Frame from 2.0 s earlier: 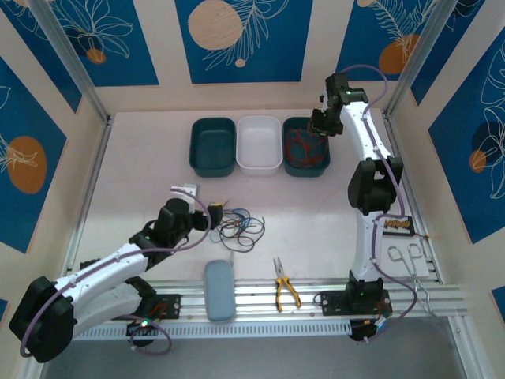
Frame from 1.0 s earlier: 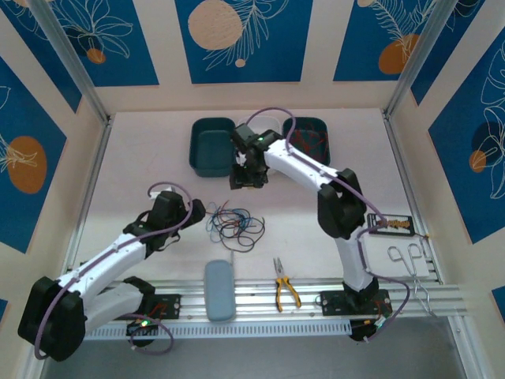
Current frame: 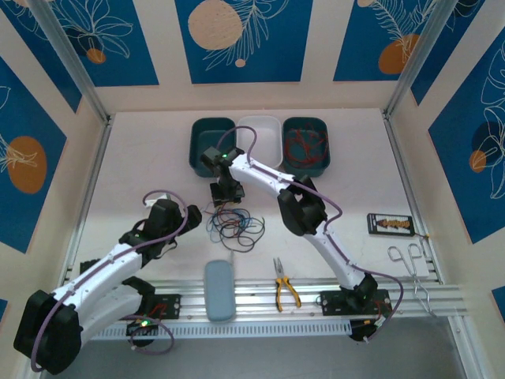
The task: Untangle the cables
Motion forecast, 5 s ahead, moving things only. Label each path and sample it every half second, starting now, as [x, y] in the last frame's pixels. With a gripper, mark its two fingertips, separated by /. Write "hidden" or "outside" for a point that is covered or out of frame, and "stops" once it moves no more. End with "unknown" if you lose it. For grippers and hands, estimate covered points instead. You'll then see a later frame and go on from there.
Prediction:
red cable: [226, 221] [227, 221] [229, 218] [230, 205] [225, 196] [226, 192] [225, 187] [222, 176] [220, 172] [225, 170] [232, 167]
black cable: [243, 229] [245, 230] [247, 229] [244, 224] [240, 217] [237, 212] [235, 210] [236, 208] [243, 210] stops
black cable: [237, 232] [238, 233] [238, 232] [235, 226] [231, 217] [228, 212] [226, 210] [226, 206] [227, 213] [228, 216] [228, 217]
light blue cable: [234, 223] [237, 224] [238, 223] [235, 215] [233, 207] [232, 207] [230, 212] [229, 218] [231, 223] stops
light blue cable: [221, 220] [223, 220] [224, 218] [223, 210] [223, 201] [221, 198] [224, 197] [224, 193] [222, 192] [222, 198] [222, 207]
robot's left gripper: [170, 225]/[194, 213] [171, 226]/[194, 214] [173, 225]/[196, 213] [178, 221]/[200, 210] [180, 219]/[203, 208] [183, 219]/[206, 208] [184, 218]/[206, 208] [184, 217]/[206, 207] [188, 201]/[207, 196] [202, 184]/[215, 187] [216, 189]/[217, 190]
robot's right gripper: [222, 205]/[232, 204] [228, 205]/[231, 204] [221, 198]/[221, 198] [218, 170]/[218, 170] [215, 163]/[216, 163] [211, 154]/[211, 154] [209, 142]/[209, 142] [208, 125]/[208, 125] [210, 119]/[210, 119] [208, 123]/[208, 123] [218, 118]/[218, 117]

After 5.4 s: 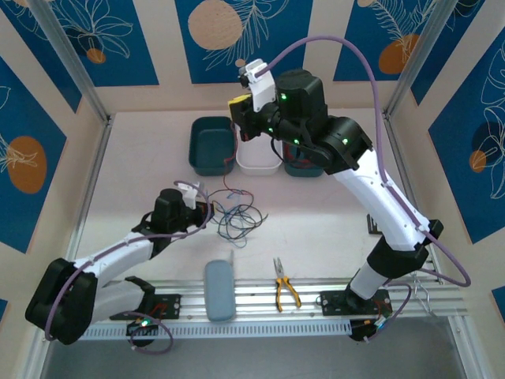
red cable: [238, 165] [270, 144] [304, 134] [310, 127] [313, 124] [312, 132] [309, 138] [302, 141] [304, 142] [308, 145] [306, 148]
robot's left gripper: [213, 205]/[214, 205] [212, 213]/[213, 213] [206, 204]/[222, 207] [198, 199]/[221, 203] [194, 198]/[218, 201] [193, 197]/[217, 200] [193, 197]/[217, 200] [192, 199]/[216, 201] stops
robot's right gripper: [232, 104]/[233, 104] [271, 82]/[271, 82] [319, 65]/[320, 65] [327, 55]/[327, 55] [332, 49]/[333, 49] [329, 77]/[329, 77] [313, 92]/[313, 92] [304, 100]/[304, 100] [325, 101]/[325, 101] [336, 122]/[336, 122] [321, 123]/[321, 123]

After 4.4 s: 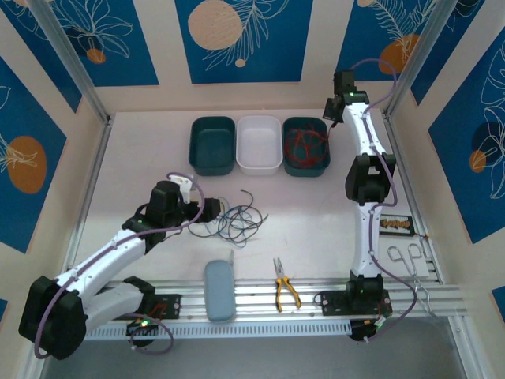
robot's left gripper: [193, 201]/[217, 202] [194, 202]/[218, 204] [195, 202]/[218, 204] [194, 202]/[217, 204] [194, 203]/[217, 204] [193, 203]/[216, 203] [190, 213]/[211, 208] [196, 213]/[212, 208] stops
robot's right gripper: [337, 116]/[337, 116] [322, 126]/[322, 126] [322, 114]/[322, 114] [315, 125]/[316, 125] [312, 127]/[321, 127] [312, 126]/[328, 128] [270, 180]/[289, 181] [253, 195]/[267, 197] [247, 198]/[260, 198] [255, 200]/[255, 200] [248, 186]/[248, 186]

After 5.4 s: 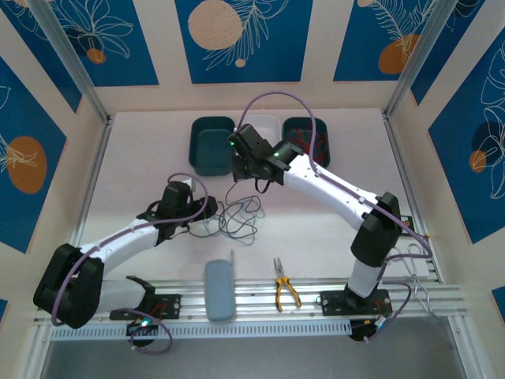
black cable: [241, 198] [243, 182] [245, 160] [253, 147] [263, 141] [273, 134] [282, 128] [281, 145] [276, 168] [284, 185] [289, 192]
light blue cable: [245, 221] [245, 221] [247, 222] [251, 220] [256, 218] [262, 214] [268, 211] [267, 214] [265, 217] [269, 218] [272, 220]
robot's right gripper: [243, 165]/[243, 165] [244, 144]/[244, 144] [248, 110]/[248, 110] [259, 108]/[259, 108] [285, 93]/[285, 93] [305, 79]/[305, 79] [301, 72]/[301, 72] [283, 121]/[283, 121] [285, 138]/[285, 138] [292, 140]/[292, 140] [298, 157]/[298, 157]

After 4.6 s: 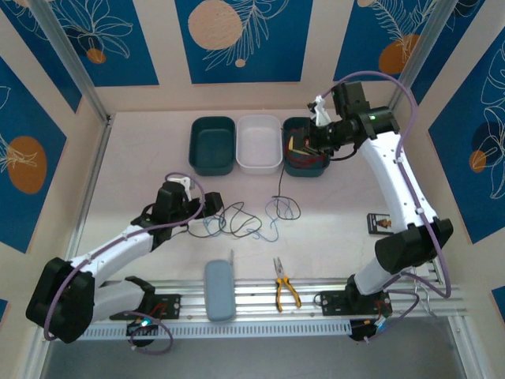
black cable: [286, 188] [290, 193] [286, 167] [273, 171] [261, 150] [262, 127] [265, 125] [261, 136] [262, 151] [263, 154] [265, 155]
robot's left gripper: [197, 204]/[218, 198] [195, 203]/[217, 197] [194, 202]/[216, 197] [192, 202]/[215, 196] [202, 197]/[218, 193] [196, 185]/[217, 177] [180, 195]/[203, 187] [178, 200]/[201, 192] [177, 203]/[201, 195] stops
robot's right gripper: [292, 147]/[292, 147] [299, 153]/[299, 153] [298, 123]/[298, 123] [281, 130]/[281, 130] [266, 118]/[266, 118] [271, 86]/[271, 86] [259, 85]/[259, 85] [261, 106]/[261, 106] [259, 135]/[261, 135] [259, 137]/[268, 137] [265, 132]/[266, 132]

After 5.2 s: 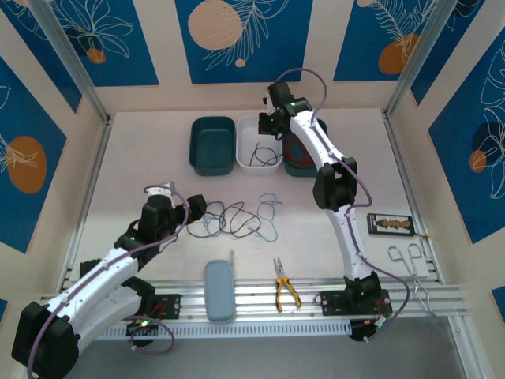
robot's right gripper: [264, 131]/[264, 131] [262, 132]/[267, 131] [288, 140]/[298, 141] [286, 152]/[294, 153] [289, 153]/[292, 153] [287, 152]/[287, 152] [275, 143]/[275, 143] [270, 151]/[270, 151] [268, 149]/[276, 145] [267, 141]/[277, 136] [266, 149]/[278, 145]

